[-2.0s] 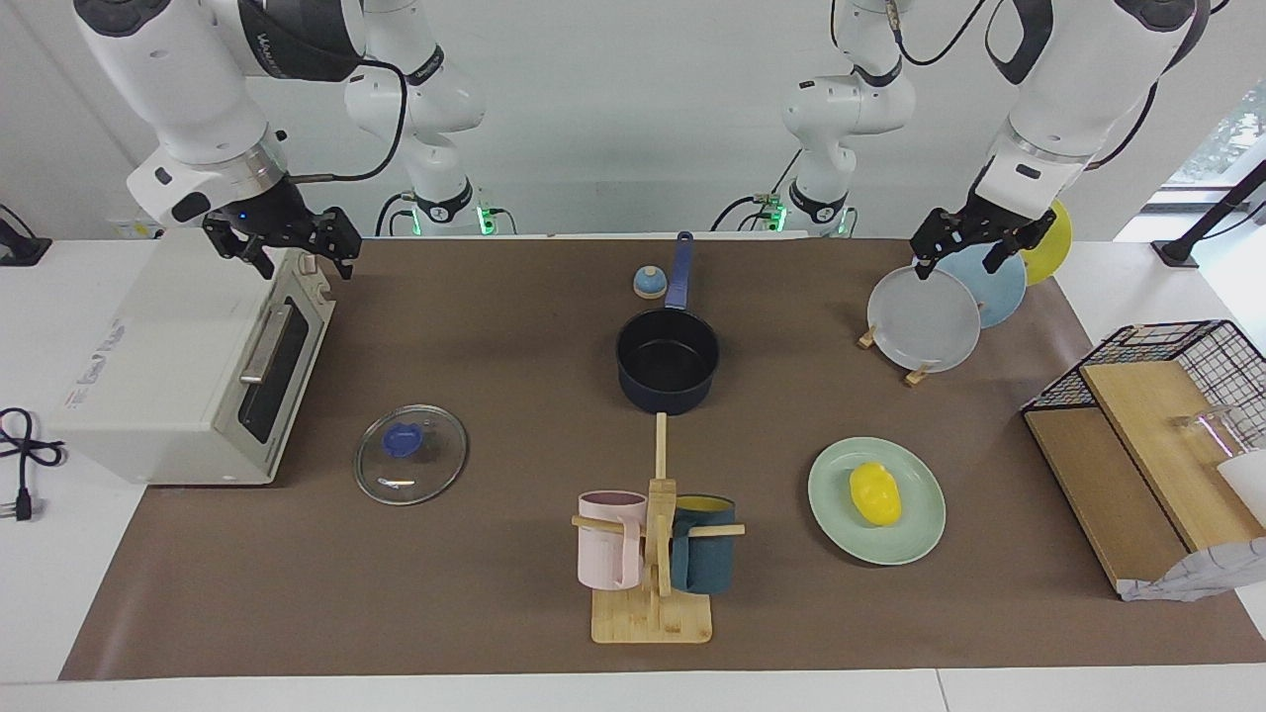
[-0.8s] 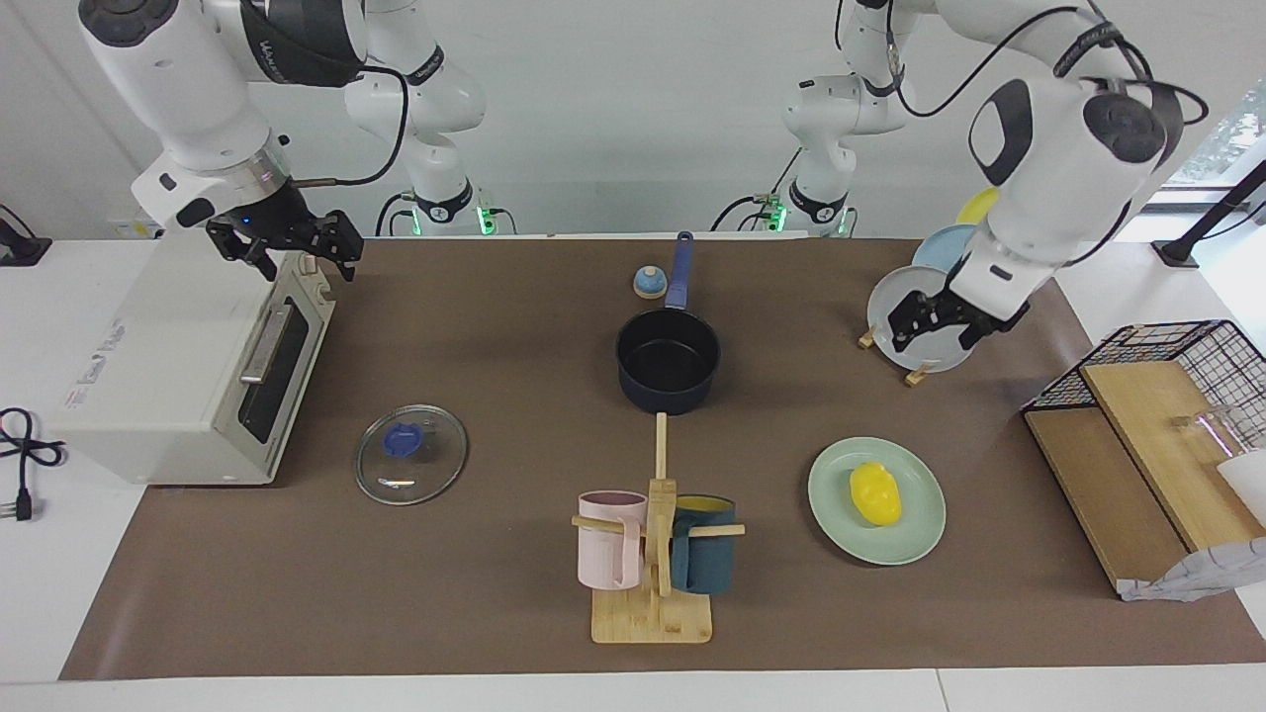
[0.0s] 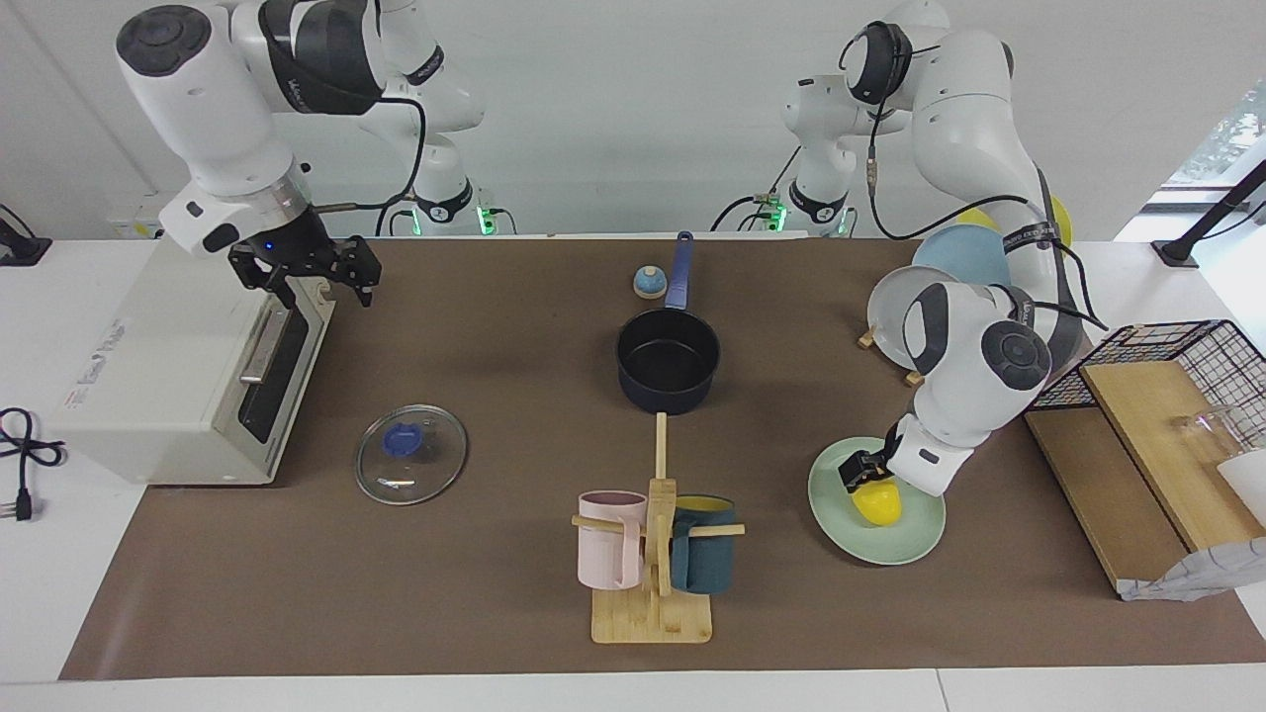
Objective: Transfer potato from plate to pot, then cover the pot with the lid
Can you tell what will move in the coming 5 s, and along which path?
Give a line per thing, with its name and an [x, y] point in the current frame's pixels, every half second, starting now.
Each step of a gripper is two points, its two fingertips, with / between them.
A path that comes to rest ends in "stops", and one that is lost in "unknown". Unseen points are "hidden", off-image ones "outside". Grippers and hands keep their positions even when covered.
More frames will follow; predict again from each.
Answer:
yellow potato: [876, 496] [876, 500] [882, 504] [832, 396] [720, 364] [685, 361] [669, 358] stops
glass lid with blue knob: [411, 455] [411, 455] [411, 455] [411, 455] [411, 453] [411, 417] [393, 346] [441, 348] [447, 346] [460, 346] [548, 344]
robot's left gripper: [854, 489]/[908, 480] [848, 500]/[896, 485] [861, 501]/[895, 490] [815, 393]/[856, 387] [676, 350]/[713, 347] [665, 361]/[700, 359] [649, 358]/[683, 357] [646, 351]/[680, 349] [644, 351]/[683, 348] [670, 341]/[725, 334] [842, 329]/[905, 325]
robot's right gripper: [295, 304]/[365, 302] [357, 384]/[419, 378] [373, 431]/[431, 420] [374, 447]/[431, 433] [385, 446]/[424, 435] [391, 419]/[433, 405] [365, 338]/[412, 324] [415, 338]/[460, 325] [419, 336]/[464, 323] [434, 336]/[479, 323] [501, 336]/[545, 326]

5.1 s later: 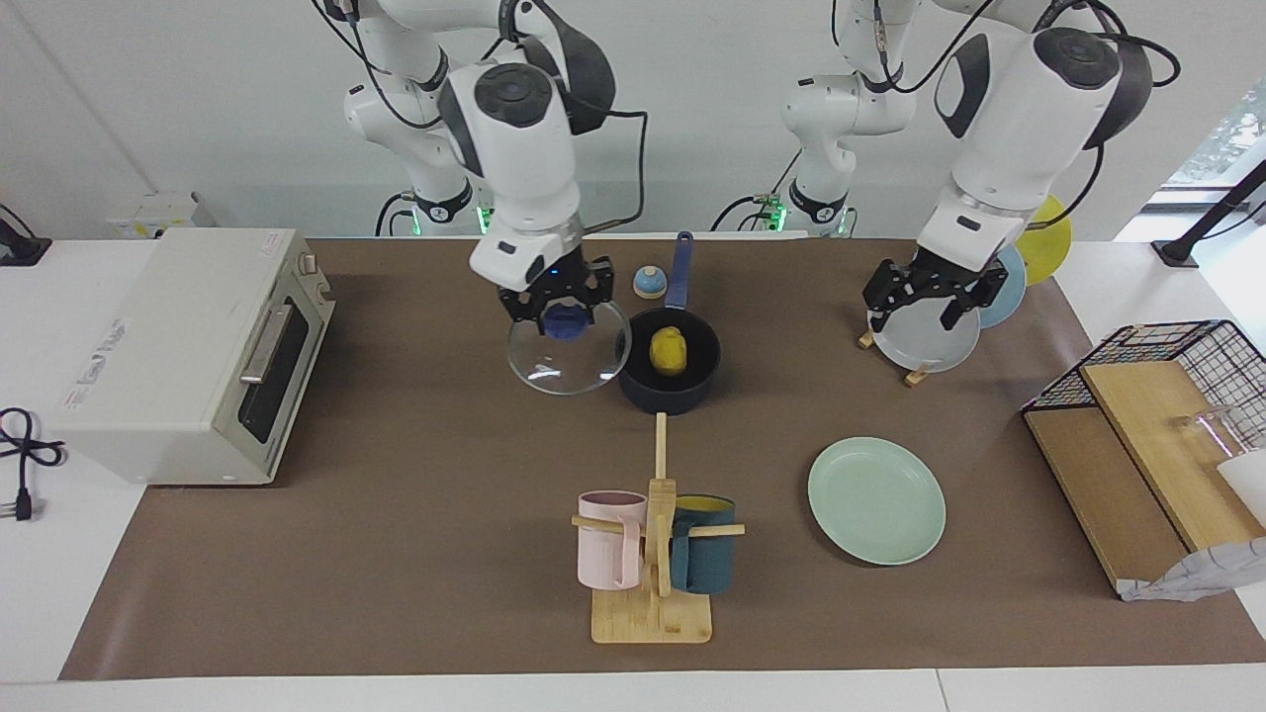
glass lid with blue knob: [568, 344] [690, 337] [687, 353] [680, 350] [667, 348] stops
robot's left gripper: [877, 328]/[941, 325] [925, 302]/[991, 300] [925, 297]/[991, 294] [936, 261]/[1003, 258] stops
robot's right gripper: [542, 331]/[585, 322] [680, 325]/[717, 320] [670, 340]/[707, 336] [666, 334]/[703, 331] [653, 331]/[690, 328] [650, 337]/[687, 336] [651, 335]/[688, 334] [650, 334]/[687, 333] [643, 329]/[697, 327] [609, 318]/[670, 316] [444, 282]/[514, 281]

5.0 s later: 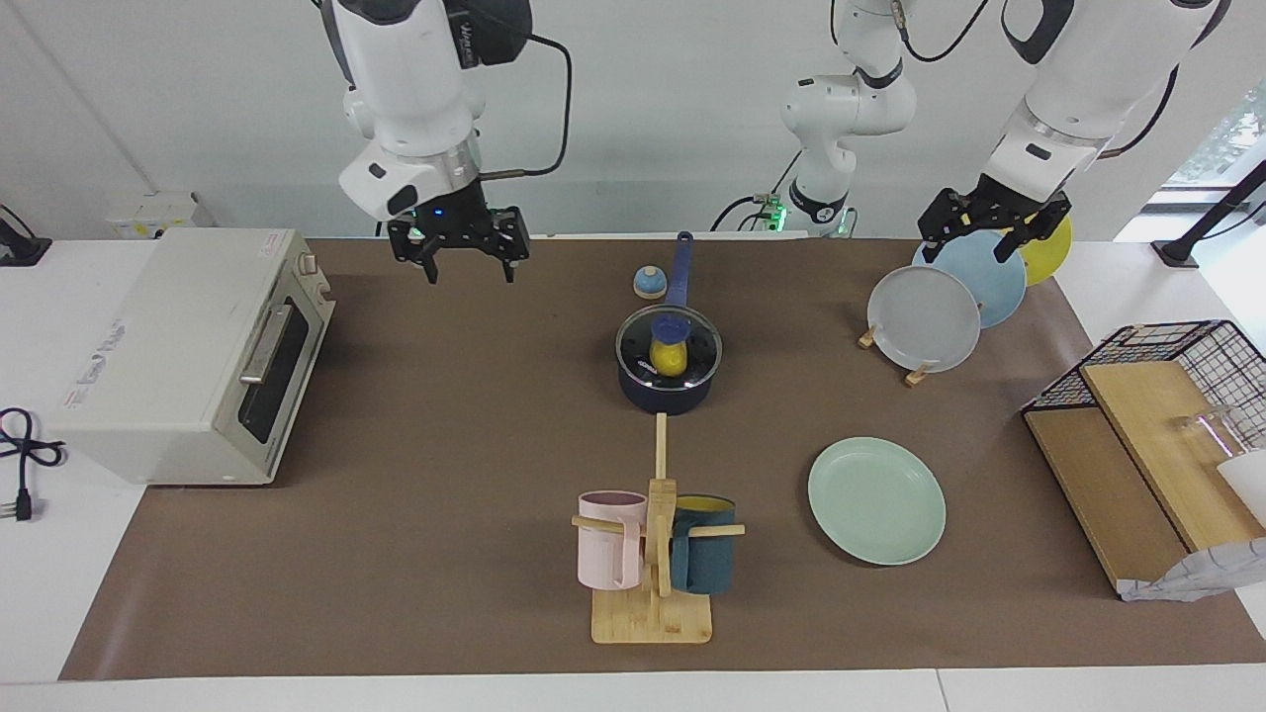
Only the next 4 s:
robot's right gripper: [437, 279]/[507, 278] [355, 251]/[429, 250] [299, 256]/[374, 253] [292, 255]/[364, 254] [289, 255]/[362, 254] [287, 257]/[360, 256] [281, 258]/[353, 258] stops

